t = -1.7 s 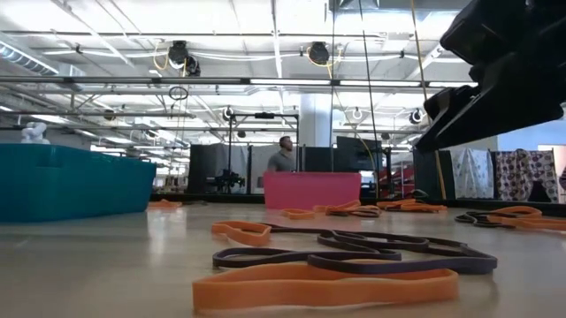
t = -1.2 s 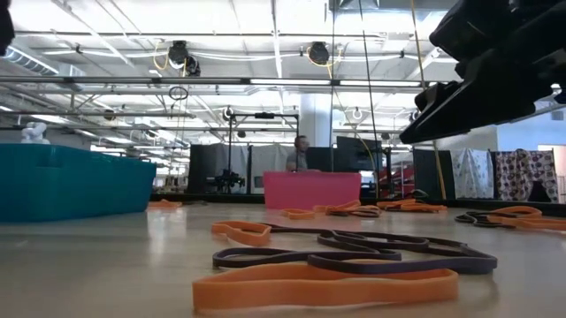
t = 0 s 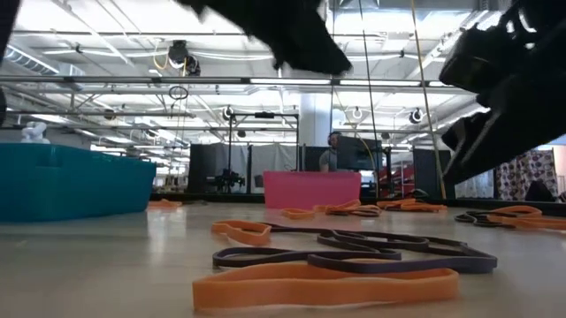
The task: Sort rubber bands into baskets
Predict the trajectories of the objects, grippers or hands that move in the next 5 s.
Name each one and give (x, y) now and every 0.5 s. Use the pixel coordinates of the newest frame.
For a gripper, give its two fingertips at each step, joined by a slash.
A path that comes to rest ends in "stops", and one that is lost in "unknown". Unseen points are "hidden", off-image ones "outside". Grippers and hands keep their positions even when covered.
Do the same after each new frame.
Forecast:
orange rubber band: (419, 205) (419, 205) (419, 205) (419, 205) (419, 205) (419, 205) (417, 206) (415, 207) (423, 176) (351, 106) (218, 39)
robot's left gripper: (344, 74)/(352, 70) (402, 151)/(412, 149) (411, 192)/(422, 195) (409, 206)/(419, 209) (425, 195)/(425, 195) (424, 192)/(429, 194) (413, 200)/(423, 204) (413, 203)/(414, 203) (423, 164)/(423, 164) (364, 93)/(364, 93) (220, 37)/(220, 37)
robot's right gripper: (469, 173)/(451, 183) outside/(545, 162) (549, 114)/(525, 126) (550, 116)/(527, 128) (548, 115)/(527, 128) (548, 115)/(527, 128) (547, 115)/(526, 128) (546, 115)/(526, 128) (547, 114)/(527, 128) (546, 118)/(526, 130) (539, 129)/(518, 138)

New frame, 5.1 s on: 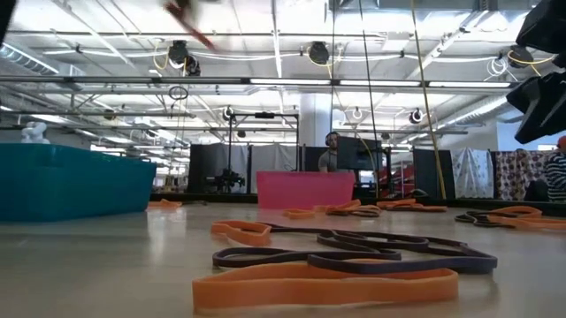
robot's left gripper: (183, 23)/(183, 23) outside outside outside outside outside outside outside outside outside outside
robot's right gripper: (546, 133)/(522, 141) (551, 137)/(520, 143) outside/(533, 146) outside/(558, 142) outside/(560, 142) outside stops

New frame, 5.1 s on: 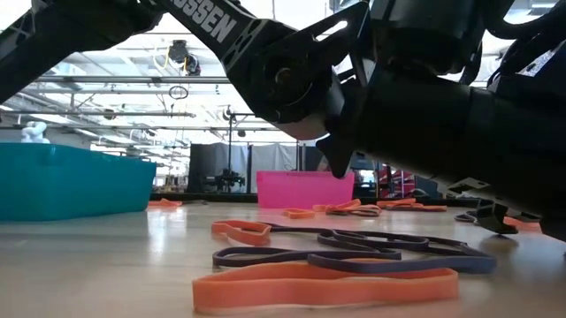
orange rubber band: hidden hidden hidden (300, 78) (28, 74) hidden hidden hidden hidden hidden hidden
robot's left gripper: outside outside outside (311, 44)/(311, 44) (3, 24)/(2, 23) outside outside outside outside (258, 91)/(251, 80) (268, 188)/(256, 191)
robot's right gripper: outside outside outside outside/(552, 138) (549, 120)/(518, 127) (546, 116)/(518, 127) (548, 116)/(520, 128) (548, 118)/(520, 130) (548, 119)/(519, 129) (548, 119)/(518, 129) (549, 155)/(523, 160)

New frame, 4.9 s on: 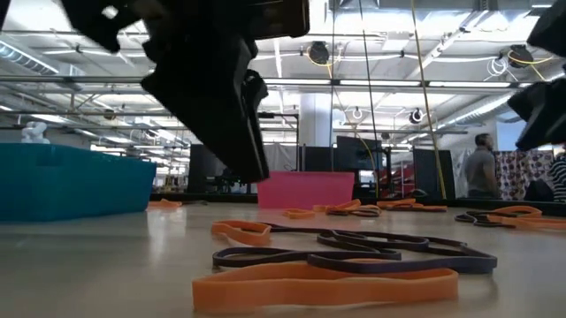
orange rubber band: (241, 232) (229, 226) (214, 212) (199, 196) hidden hidden hidden hidden hidden hidden hidden
robot's left gripper: (261, 179)/(251, 179) (235, 232)/(217, 239) (227, 240)/(215, 244) (250, 200)/(249, 200) (25, 64)/(24, 64) outside outside outside (208, 36)/(212, 29) (336, 119)/(345, 124) (348, 92)/(360, 83)
robot's right gripper: (549, 144)/(521, 150) (526, 142)/(503, 147) (519, 123)/(496, 131) (518, 106)/(494, 118) (517, 108)/(494, 120) (512, 107)/(488, 119) (510, 99)/(486, 112) (529, 122)/(501, 135) outside/(544, 135) (541, 175)/(525, 173) (473, 177)/(477, 175)

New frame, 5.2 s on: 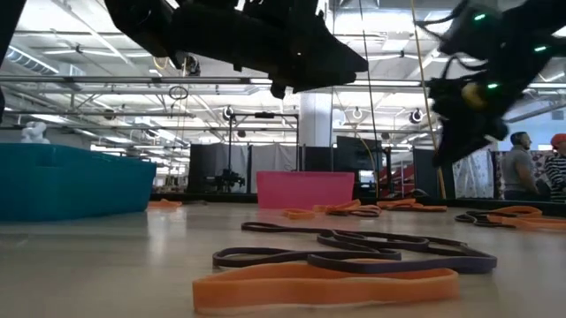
orange rubber band: (396, 204) (396, 204) (393, 196) (386, 176) (378, 155) (392, 130) (404, 117) (403, 122) (393, 125) (283, 96) (28, 27)
robot's left gripper: (356, 77)/(367, 66) (362, 65)/(372, 52) (363, 61)/(373, 45) (363, 59)/(373, 43) (362, 59)/(372, 42) (353, 82)/(368, 61) (379, 109)/(392, 86) (378, 116)/(391, 94) (384, 107)/(384, 106) (342, 62)/(342, 62) outside
robot's right gripper: (434, 166)/(442, 166) (411, 178)/(422, 179) (405, 200)/(417, 201) (410, 204)/(413, 204) (388, 154)/(388, 154) (393, 116)/(393, 116) (394, 116)/(394, 116) (387, 110)/(387, 110) (388, 109)/(388, 112) (427, 95)/(415, 114) (458, 121)/(431, 141)

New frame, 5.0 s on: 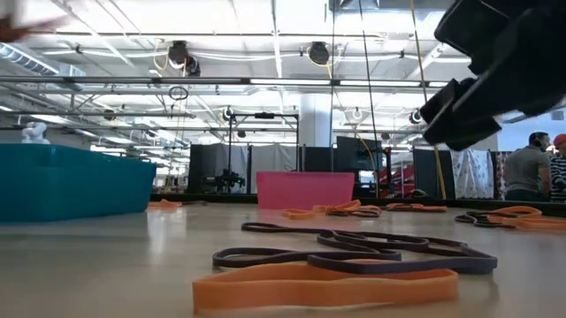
orange rubber band: (337, 208) (337, 208) (337, 208) (337, 208) (337, 208) (337, 208) (337, 208) (314, 156) (291, 105) hidden hidden
robot's left gripper: outside outside outside (136, 31)/(136, 1) (331, 139)/(338, 139) (362, 202)/(368, 204) (358, 206)/(361, 207) (365, 175)/(365, 175) (337, 89)/(338, 88) (95, 63)/(94, 60) outside
robot's right gripper: (458, 121)/(431, 141) (496, 204)/(455, 209) (503, 184)/(455, 190) (523, 149)/(469, 166) outside/(547, 187) outside outside outside outside outside/(526, 176) (495, 147)/(455, 156)

